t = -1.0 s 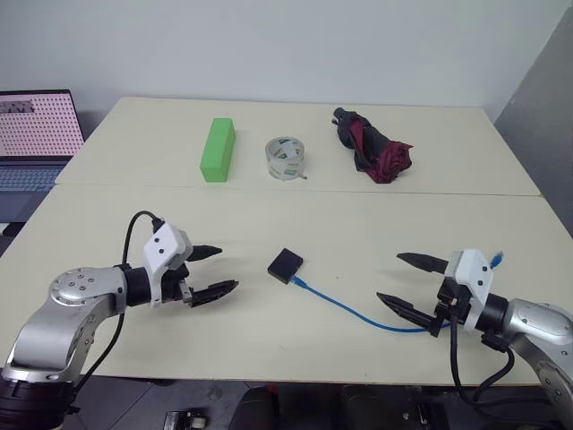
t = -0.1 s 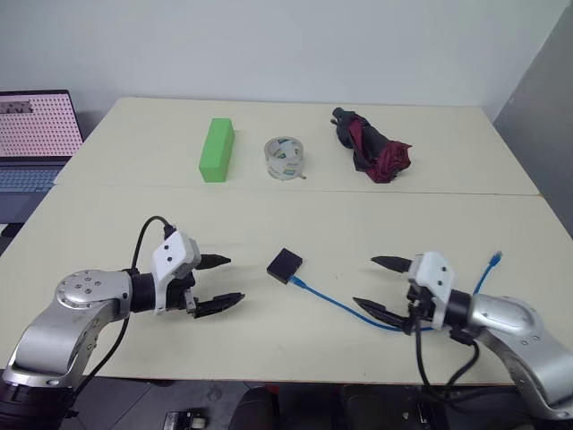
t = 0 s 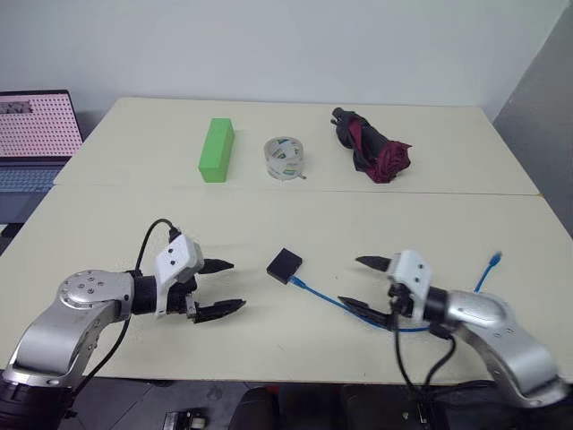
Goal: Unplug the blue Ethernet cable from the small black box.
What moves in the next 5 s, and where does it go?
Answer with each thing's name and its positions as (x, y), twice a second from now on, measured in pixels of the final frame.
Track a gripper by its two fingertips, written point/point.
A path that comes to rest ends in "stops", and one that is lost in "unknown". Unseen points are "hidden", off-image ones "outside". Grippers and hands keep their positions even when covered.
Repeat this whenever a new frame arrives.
small black box: (285, 266) (285, 266) (289, 262) (296, 255) (286, 255) (283, 254) (286, 254) (290, 257) (292, 259) (293, 260) (292, 269)
blue Ethernet cable: (405, 322) (405, 322) (411, 317) (422, 304) (418, 292) (417, 292) (418, 294) (419, 295) (420, 297) (421, 300) (420, 304)
left gripper: (235, 265)/(246, 302) (239, 275)/(247, 313) (243, 270)/(251, 303) (262, 255)/(272, 278) (289, 246)/(292, 266) (290, 254)/(291, 263) (292, 254)/(293, 263) (296, 258)/(296, 266) (298, 260)/(297, 268) (300, 261)/(299, 269) (298, 272)/(297, 280)
right gripper: (355, 259)/(338, 297) (317, 267)/(305, 293) (305, 269)/(301, 280) (316, 259)/(317, 266) (310, 256)/(311, 264) (310, 255)/(311, 266) (319, 255)/(322, 284) (318, 258)/(314, 288) (311, 257)/(304, 284) (309, 265)/(305, 279) (308, 275)/(305, 283)

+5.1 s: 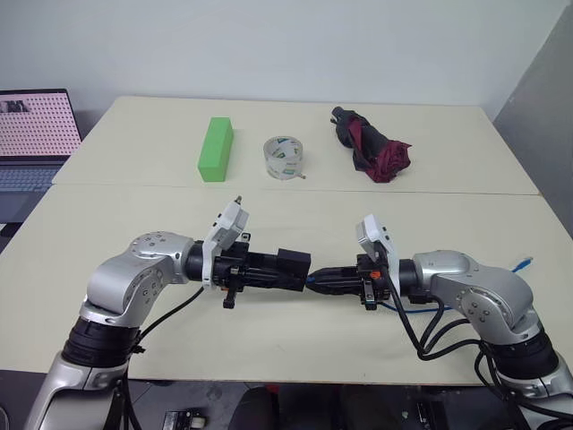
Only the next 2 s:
small black box: (292, 271) (289, 277) (280, 274) (269, 248) (237, 225)
blue Ethernet cable: (420, 305) (430, 308) (455, 307) (468, 298) (469, 299)
left gripper: (298, 273)/(296, 281) (295, 279)/(293, 288) (287, 275)/(286, 284) (276, 245)/(278, 253) (240, 221)/(246, 227)
right gripper: (308, 276)/(305, 284) (322, 273)/(320, 280) (361, 248)/(360, 252) (373, 223)/(368, 233) (333, 222)/(322, 250)

